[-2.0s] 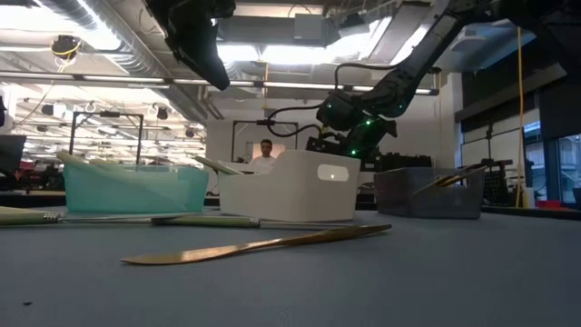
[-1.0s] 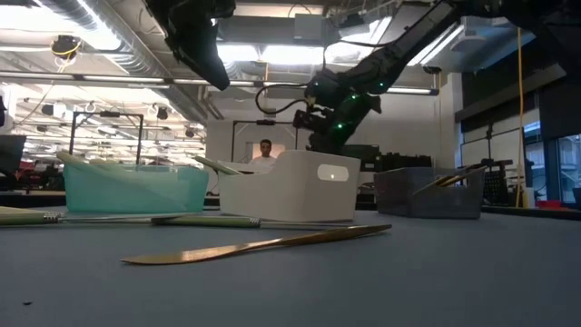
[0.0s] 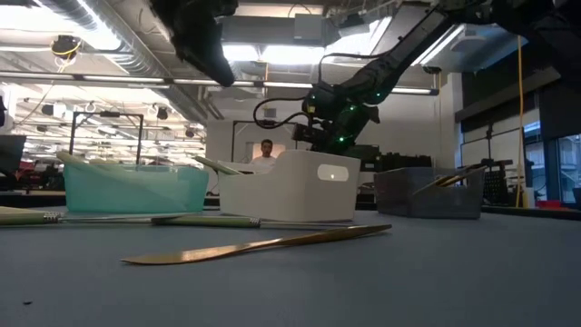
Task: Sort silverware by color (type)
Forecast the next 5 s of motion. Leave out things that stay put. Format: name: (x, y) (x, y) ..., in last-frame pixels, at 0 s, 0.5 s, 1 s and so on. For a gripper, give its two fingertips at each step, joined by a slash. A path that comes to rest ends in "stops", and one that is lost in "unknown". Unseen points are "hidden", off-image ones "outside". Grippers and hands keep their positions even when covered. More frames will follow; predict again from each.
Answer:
robot's left gripper: (230, 86)/(234, 83) (254, 74)/(260, 72) stops
robot's right gripper: (299, 196)/(298, 193) (299, 196)/(298, 193) (305, 192)/(303, 191) (301, 201)/(299, 199) (301, 208)/(298, 206) (299, 207)/(298, 206) (302, 209)/(301, 207) (322, 216)/(321, 214) (362, 209)/(361, 208) (365, 209)/(363, 209) (362, 210)/(357, 207)

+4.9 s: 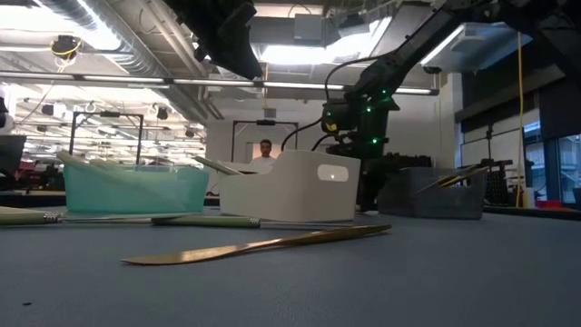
cream-handled table knife: (340, 212) (332, 210) (330, 209) (330, 209) hidden (249, 122) (209, 98) (174, 62) (156, 36) (153, 29) (154, 34)
robot's left gripper: (254, 77)/(260, 75) (254, 77)/(260, 75) (254, 78)/(260, 76) (254, 77)/(261, 75) (253, 65)/(260, 62) (227, 41)/(234, 34) (190, 43)/(198, 33) (195, 44)/(202, 31) (191, 48)/(198, 34) (198, 64)/(206, 52) (198, 64)/(206, 52)
robot's right gripper: (364, 210)/(359, 208) (350, 207)/(345, 206) (346, 215)/(342, 214) (344, 209)/(343, 209) (332, 179)/(331, 178) (303, 138)/(302, 137) (265, 112)/(264, 110) (222, 71)/(220, 68) (212, 55)/(210, 51) stops

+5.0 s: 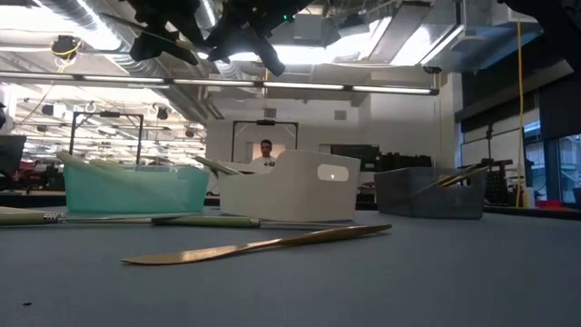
cream-handled table knife: (154, 34) (155, 39) (153, 44) (152, 45) (148, 58) (150, 106) (166, 140) (170, 138) (172, 129) (175, 143) (174, 153)
robot's left gripper: (198, 64)/(206, 52) (198, 61)/(205, 50) (199, 58)/(201, 54) (200, 57)/(202, 54) (187, 68)/(189, 65) (171, 108)/(174, 107) (175, 136)/(179, 135) (174, 117)/(178, 116) (174, 106)/(177, 105) (180, 125)/(184, 123) (181, 137)/(185, 136)
robot's right gripper: (210, 54)/(209, 50) (210, 54)/(209, 50) (211, 54)/(209, 50) (213, 59)/(205, 43) (233, 69)/(225, 53) (267, 97)/(262, 88) (268, 99)/(267, 97) (250, 101)/(251, 102) (240, 99)/(242, 101) (234, 101)/(237, 103) (234, 108)/(237, 109)

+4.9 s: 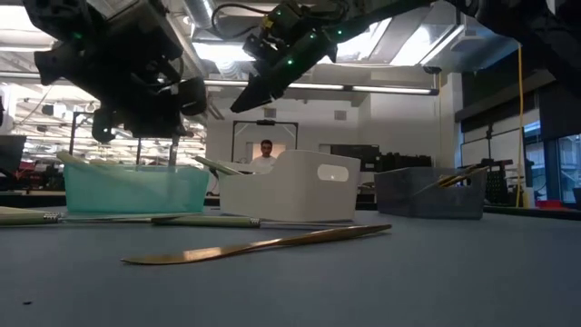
cream-handled table knife: (173, 152) (175, 159) (176, 166) (176, 163) (176, 149) (178, 138) (177, 140) (175, 146) (173, 157) (171, 166) (168, 175)
robot's left gripper: (181, 134)/(185, 133) (182, 141)/(187, 140) (183, 150)/(187, 149) (182, 144)/(186, 143) (182, 130)/(186, 128) (179, 110)/(183, 108) (180, 108)/(184, 106) (184, 126)/(188, 125) (183, 152)/(188, 151) (183, 158)/(188, 157) (182, 162)/(188, 161)
robot's right gripper: (234, 108)/(237, 109) (234, 108)/(237, 109) (234, 108)/(237, 109) (230, 102)/(234, 105) (212, 65)/(215, 71) (208, 78)/(210, 85) (203, 79)/(206, 86) (203, 80)/(207, 87) (203, 80)/(207, 87) (205, 84)/(209, 91) (205, 85)/(209, 92)

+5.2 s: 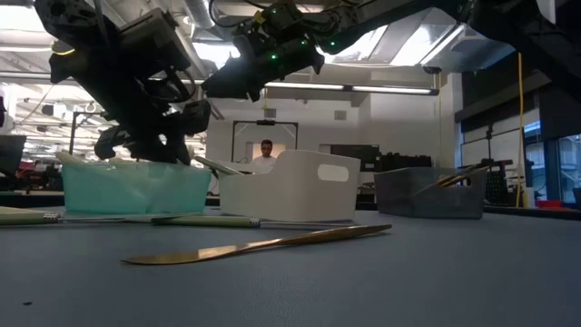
robot's left gripper: (181, 164)/(189, 162) (178, 155)/(190, 151) (177, 122)/(188, 116) (183, 116)/(193, 109) stops
robot's right gripper: (205, 85)/(209, 92) (213, 88)/(217, 94) (245, 101)/(249, 106) (282, 132)/(284, 133) (296, 151)/(297, 152) (302, 181)/(301, 179) (303, 196)/(301, 195) (303, 199)/(300, 197) (304, 210)/(302, 207) stops

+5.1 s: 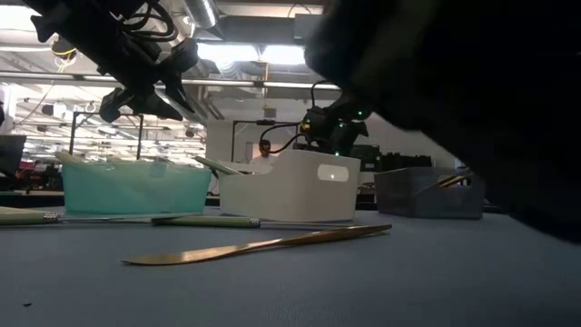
cream-handled table knife: hidden hidden hidden (178, 114) (152, 96) (109, 65) (110, 69) (110, 73) (124, 81) (145, 91) (167, 102)
robot's left gripper: (184, 116)/(194, 110) (184, 116)/(194, 110) (182, 84)/(190, 75) (179, 48)/(183, 35) (173, 57)/(175, 42) (172, 69)/(173, 52) (177, 71)/(179, 58) (178, 67)/(179, 62) (179, 67)/(180, 62) (185, 76)/(186, 72) (179, 87)/(182, 83)
robot's right gripper: (304, 206)/(303, 205) (295, 172)/(294, 171) (276, 131)/(273, 129) (246, 110)/(242, 107) (212, 81)/(207, 76) (193, 62)/(188, 57) (191, 60)/(186, 54) (190, 59)/(185, 53) (194, 63)/(184, 51) (235, 71)/(223, 59) (303, 68)/(291, 65)

